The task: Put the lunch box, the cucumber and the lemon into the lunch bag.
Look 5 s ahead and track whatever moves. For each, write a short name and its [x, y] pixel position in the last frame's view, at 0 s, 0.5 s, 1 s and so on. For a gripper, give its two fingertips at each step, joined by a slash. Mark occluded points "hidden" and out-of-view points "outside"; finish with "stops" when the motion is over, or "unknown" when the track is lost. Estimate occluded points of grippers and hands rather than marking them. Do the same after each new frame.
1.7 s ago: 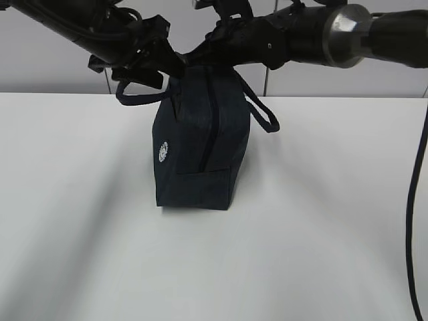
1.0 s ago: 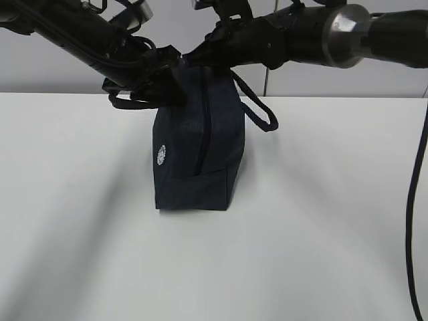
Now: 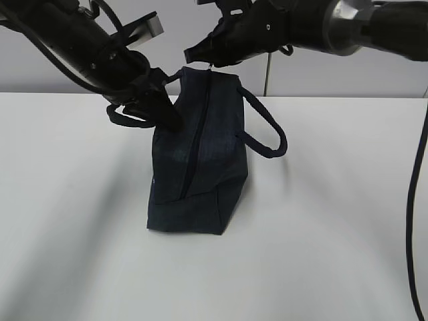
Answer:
dark blue lunch bag: [199, 152] [201, 154] [202, 157] [202, 160] [200, 163] [199, 162] stops
robot's left gripper: [178, 129]/[179, 129] [175, 126]/[175, 126] [187, 130]/[188, 130] [186, 129]/[186, 129] [184, 131]/[185, 132] [172, 100]/[190, 99] [181, 91]/[199, 89] [193, 93]/[206, 91] [197, 96]/[197, 96] [205, 100]/[205, 100] [203, 97]/[203, 97]
robot's right gripper: [213, 55]/[213, 55] [218, 61]/[218, 61] [231, 66]/[231, 66] [230, 80]/[230, 80] [231, 83]/[231, 83] [234, 80]/[234, 80] [235, 81]/[235, 81] [235, 76]/[235, 76] [235, 77]/[235, 77] [236, 87]/[236, 87] [233, 94]/[233, 94]

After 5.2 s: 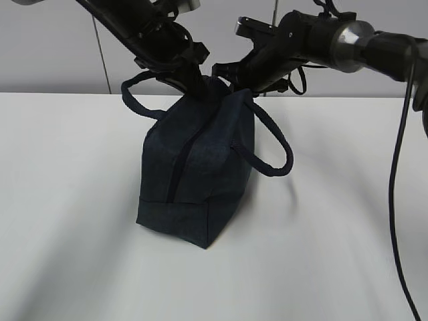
robot's left gripper: [203, 96]/[203, 96] [204, 95]/[204, 95] [205, 95]/[205, 95] [205, 95]/[205, 95] [205, 95]/[205, 95] [205, 95]/[206, 95] [203, 95]/[203, 95] [200, 97]/[200, 97] [185, 100]/[189, 100] [173, 98]/[191, 98] [157, 72]/[177, 72]
robot's right gripper: [234, 94]/[234, 94] [236, 95]/[236, 95] [235, 103]/[235, 103] [235, 105]/[235, 105] [235, 106]/[235, 106] [234, 105]/[239, 106] [228, 86]/[249, 90] [253, 65]/[275, 67] [266, 38]/[290, 40] [276, 39]/[301, 39] [315, 18]/[344, 15]

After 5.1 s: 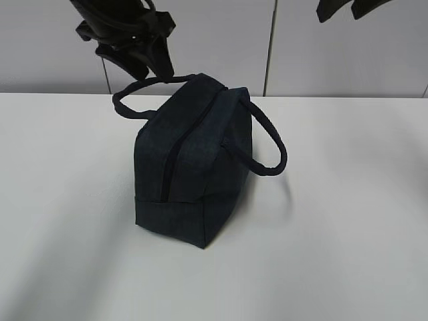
robot's left gripper: [147, 76]/[167, 76] [83, 54]/[108, 55] outside/[4, 35] outside outside stops
robot's right gripper: [322, 15]/[352, 13] [349, 0]/outside outside outside outside stops

